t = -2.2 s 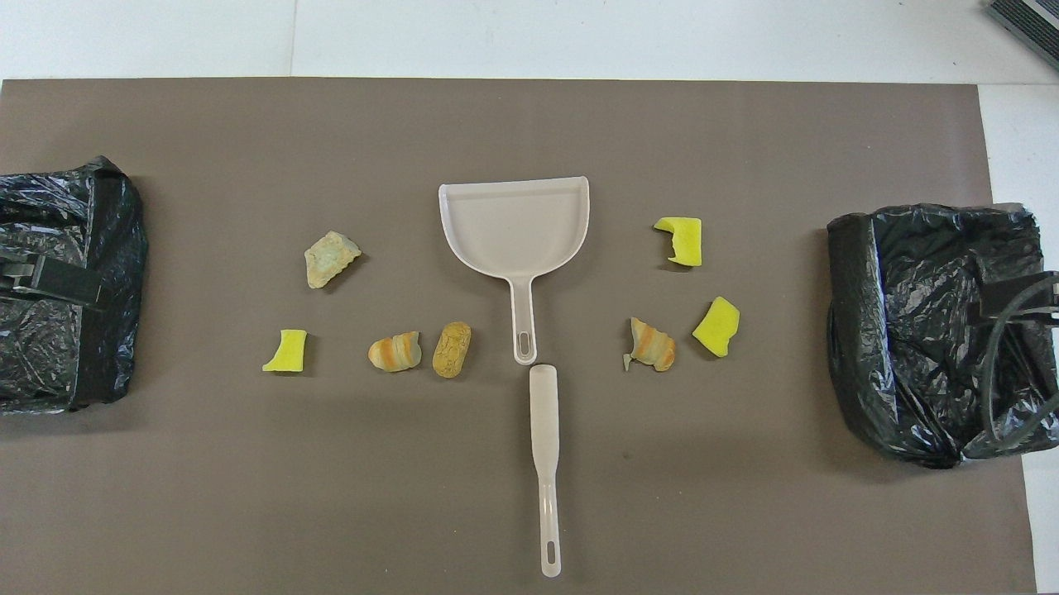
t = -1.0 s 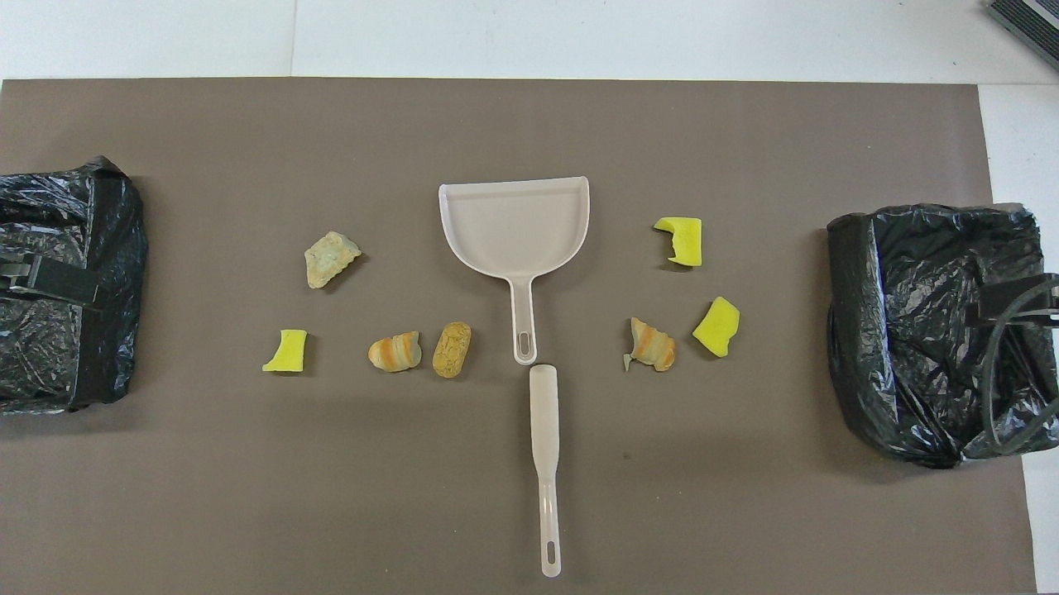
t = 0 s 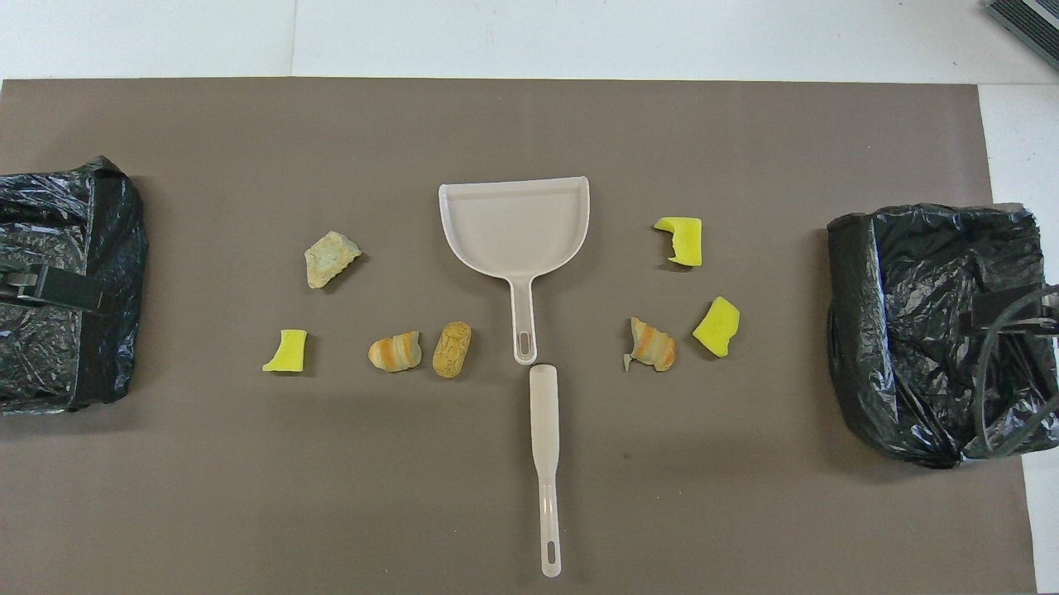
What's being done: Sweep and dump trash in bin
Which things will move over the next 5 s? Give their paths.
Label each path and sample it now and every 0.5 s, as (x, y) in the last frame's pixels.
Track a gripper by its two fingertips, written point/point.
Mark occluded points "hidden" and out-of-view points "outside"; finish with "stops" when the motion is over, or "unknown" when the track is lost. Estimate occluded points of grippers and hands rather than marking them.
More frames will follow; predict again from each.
beige hand brush: (546, 463) (546, 463) (546, 463) (546, 463) (546, 463) (546, 463) (546, 463) (540, 463) (520, 456) (490, 461) (448, 458)
robot's left gripper: (102, 303)/(14, 296) (240, 314)/(161, 300) (370, 349)/(299, 335) (483, 420)/(418, 407) (558, 478)/(495, 465) (575, 496)/(514, 485) (572, 491)/(520, 485) (550, 486)/(533, 484) (526, 478)/(509, 476) (497, 489)/(479, 487) (455, 508)/(437, 506)
robot's right gripper: (1057, 335)/(967, 323) (1037, 336)/(948, 326) (1032, 356)/(944, 346) (1004, 375)/(915, 370) (991, 326)/(904, 321) (897, 256)/(818, 254) (718, 243)/(648, 241) (608, 268)/(543, 269) (564, 294)/(501, 298) (555, 311)/(500, 314) (536, 319)/(516, 320)

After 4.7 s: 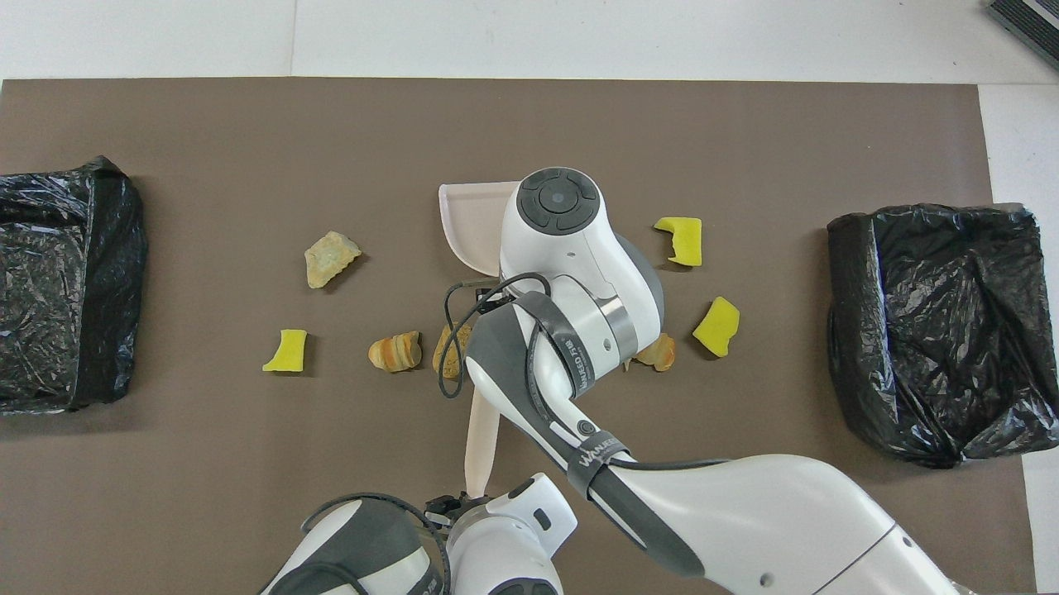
beige dustpan: (516, 245) (524, 245) (532, 245) (577, 211) (585, 283) (566, 331) (555, 342) stops
beige hand brush: (478, 466) (431, 453) (383, 440) (281, 391) (234, 329) (260, 284) (291, 311) (299, 334) (261, 334) (225, 377) (256, 400)
pale bread chunk: (331, 258) (331, 258) (331, 258) (331, 258) (331, 258) (332, 259) (362, 307) (375, 334) stops
robot's left gripper: (483, 499)/(466, 497) (431, 499)/(413, 496) (352, 449)/(334, 446) (272, 406)/(252, 405) (215, 358)/(197, 353) (263, 290)/(248, 282) (285, 339)/(273, 326) (269, 356)/(256, 344) (244, 365)/(225, 363) (234, 395)/(215, 400) (269, 418)/(251, 423)
robot's right gripper: (546, 315)/(508, 318) (542, 317)/(522, 318) (568, 303)/(548, 308) (675, 285)/(659, 299) (698, 310)/(692, 331) (655, 340)/(653, 361) (644, 349)/(640, 369) (645, 346)/(641, 366) stops

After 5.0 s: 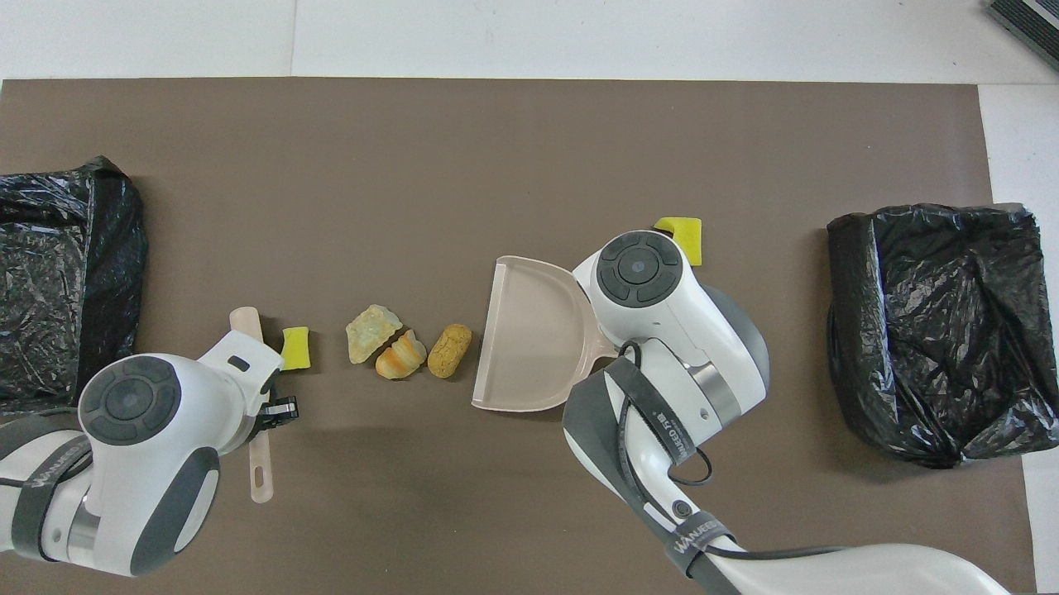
beige dustpan: (553, 336) (553, 336) (552, 339) (551, 340) (551, 340) (552, 339) (611, 298) (773, 267) (922, 278) (1027, 335) (1051, 344)
beige hand brush: (253, 400) (312, 397) (383, 394) (450, 395) (492, 396) (435, 381) (394, 364) (438, 423) (469, 468) (478, 479) (483, 478)
pale bread chunk: (374, 332) (389, 330) (449, 326) (516, 324) (556, 317) (552, 315) (615, 274) (782, 245) (938, 256) (1042, 308) (1057, 314)
striped croissant piece: (400, 355) (410, 357) (445, 364) (497, 375) (529, 379) (525, 381) (578, 339) (726, 308) (873, 319) (990, 379) (1028, 391)
brown oval nugget: (448, 350) (453, 349) (487, 354) (534, 368) (563, 374) (565, 372) (622, 334) (776, 311) (931, 326) (1043, 385) hidden
small yellow sponge piece: (293, 349) (343, 341) (413, 334) (482, 336) (529, 339) (512, 334) (572, 289) (734, 254) (888, 264) (1001, 325) (1028, 338)
robot's left gripper: (267, 418)/(249, 422) (326, 417)/(308, 419) (388, 410)/(371, 410) (474, 415)/(457, 413) (492, 414)/(475, 414) (431, 393)/(414, 395) (397, 369)/(379, 372) (436, 426)/(418, 428) (489, 504)/(471, 506) (492, 501)/(466, 504) (479, 432)/(414, 448)
robot's right gripper: (645, 339)/(642, 359) (645, 339)/(643, 360) (644, 337)/(642, 357) (644, 335)/(643, 356) (644, 336)/(643, 356) (646, 335)/(645, 355) (708, 300)/(704, 321) (868, 281)/(858, 303) outside outside outside

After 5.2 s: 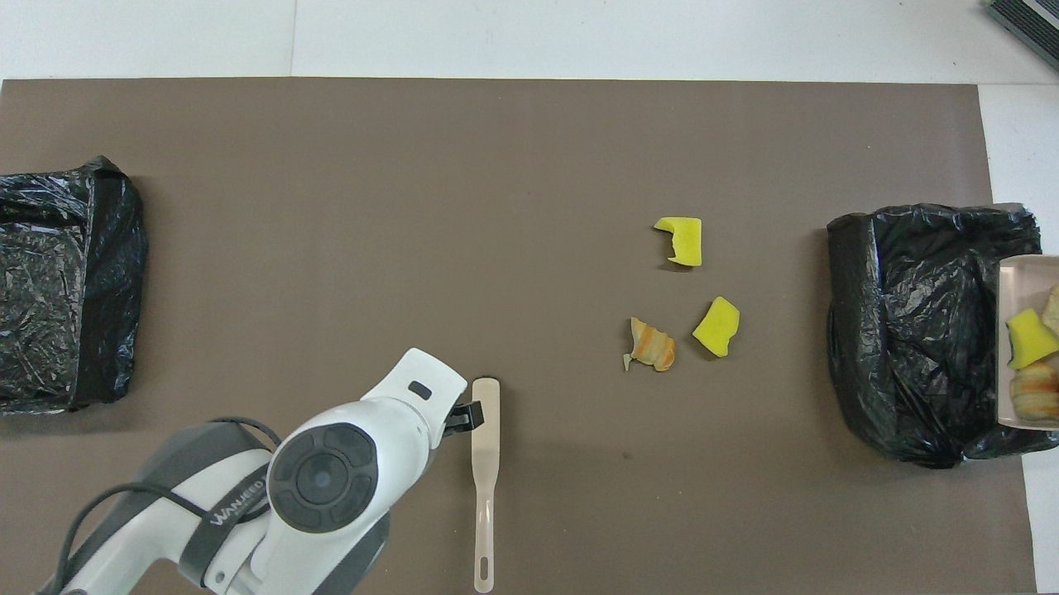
beige dustpan: (1052, 344) (1046, 337) (1046, 336) (1032, 314) (940, 259) (747, 205) (595, 191) (503, 207) (482, 222) (477, 232) (477, 233)
pale bread chunk: (1057, 312) (985, 311) (927, 379) stops
striped croissant piece: (1036, 392) (979, 388) (908, 309) (908, 309) (908, 309) hidden (908, 309) stops
brown oval nugget: hidden (1038, 369) (976, 378) (968, 382) stops
small yellow sponge piece: (1031, 339) (966, 337) (972, 329) (976, 324) hidden (991, 334) stops
robot's left gripper: (446, 396)/(377, 410) (347, 307)/(273, 315) (246, 286)/(164, 288) (147, 284)/(61, 283) (133, 280)/(47, 273) (132, 280)/(46, 273) (134, 281)/(49, 273) (137, 282)/(52, 274) (140, 281)/(54, 273) (177, 269)/(96, 258) (307, 242)/(234, 232)
robot's right gripper: outside outside outside outside (1044, 292)/(1028, 315) (790, 299)/(765, 307) (606, 269)/(583, 267) (490, 295)/(469, 293) (482, 310)/(462, 308) (505, 310)/(446, 309) (544, 360)/(473, 360)

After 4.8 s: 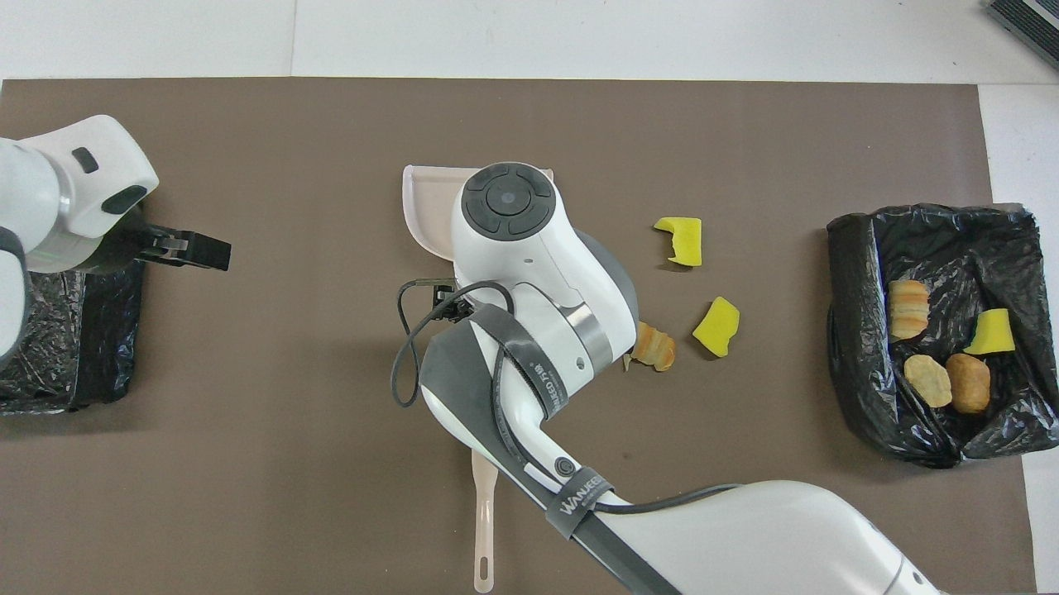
beige dustpan: (477, 233) (477, 233) (477, 233) (477, 233) (477, 233) (480, 226) (472, 215) (454, 216) (445, 269) (466, 331) (483, 355)
beige hand brush: (485, 478) (485, 478) (485, 478) (486, 474) (494, 466) (575, 436) (700, 395) (744, 378) (710, 389) (672, 404) (595, 414)
torn striped croissant piece: (650, 345) hidden (650, 345) (650, 345) (650, 345) (650, 345) (650, 345) (649, 346) (638, 347) (608, 346) (548, 326)
yellow sponge wedge: (717, 326) (717, 326) (717, 326) (717, 326) (717, 326) (717, 326) (717, 326) (713, 327) (686, 337) (649, 350) (566, 359)
robot's left gripper: (263, 249)/(187, 239) (388, 238)/(320, 227) (453, 250)/(390, 244) (487, 290)/(428, 285) (492, 301)/(448, 298) (473, 299)/(453, 295) (407, 285)/(389, 275) (360, 308)/(347, 291) (357, 351)/(351, 331) (388, 381)/(385, 360) (393, 380)/(390, 358)
robot's right gripper: (542, 330)/(474, 329) (521, 465)/(449, 465) (519, 535)/(455, 536) (503, 529)/(472, 529) (514, 506)/(496, 505) (638, 477)/(618, 475) (776, 421)/(756, 422) (756, 426)/(738, 427) (700, 440)/(682, 440) (666, 454)/(649, 453) (565, 463)/(549, 461)

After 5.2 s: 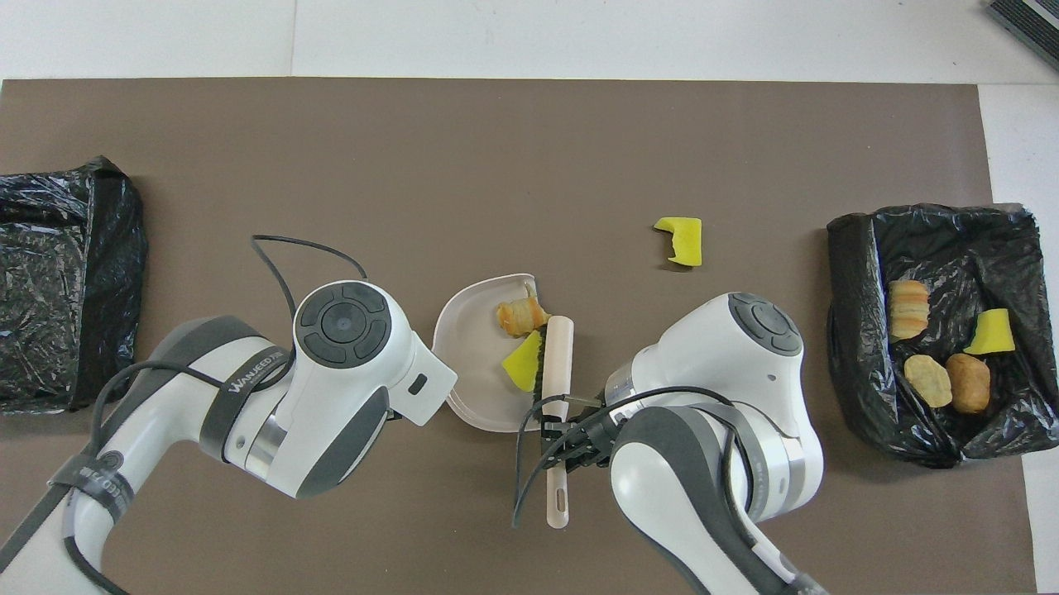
beige dustpan: (485, 355) (489, 341) (488, 328) (481, 321) (478, 322) (490, 326) (488, 319) (457, 295) (391, 268) (289, 263) (190, 273)
beige hand brush: (558, 416) (649, 361) (711, 310) (704, 294) (612, 340) (540, 377) (580, 384) (605, 416) (577, 453) (537, 468) (515, 474)
torn striped croissant piece: (520, 314) (525, 298) (524, 285) (512, 277) (495, 281) (496, 291) (500, 283) (466, 258) (407, 231) (315, 226) (223, 235)
yellow sponge wedge: (525, 362) (525, 344) (522, 329) (513, 321) (495, 325) (478, 337) (477, 330) (439, 306) (371, 279) (272, 274) (174, 283)
L-shaped yellow sponge piece: (682, 238) (682, 238) (682, 238) (657, 253) (576, 300) (507, 338) (505, 329) (469, 307) (403, 280) (305, 278) (209, 289)
robot's left gripper: (400, 378)/(398, 357) (403, 365)/(400, 344) (397, 354)/(392, 334) (387, 364)/(380, 345) (395, 370)/(388, 351) (415, 369)/(409, 350) (409, 358)/(404, 338) (369, 326)/(364, 305) (265, 292)/(262, 270) (138, 283)/(138, 260) (12, 312)/(15, 288)
robot's right gripper: (548, 455)/(532, 451) (642, 421)/(624, 422) (761, 316)/(744, 322) (748, 299)/(732, 306) (632, 375)/(616, 379) (547, 424)/(529, 426) (604, 422)/(585, 423) (638, 473)/(618, 473) (579, 510)/(560, 510) (539, 521)/(521, 520) (527, 523)/(510, 523)

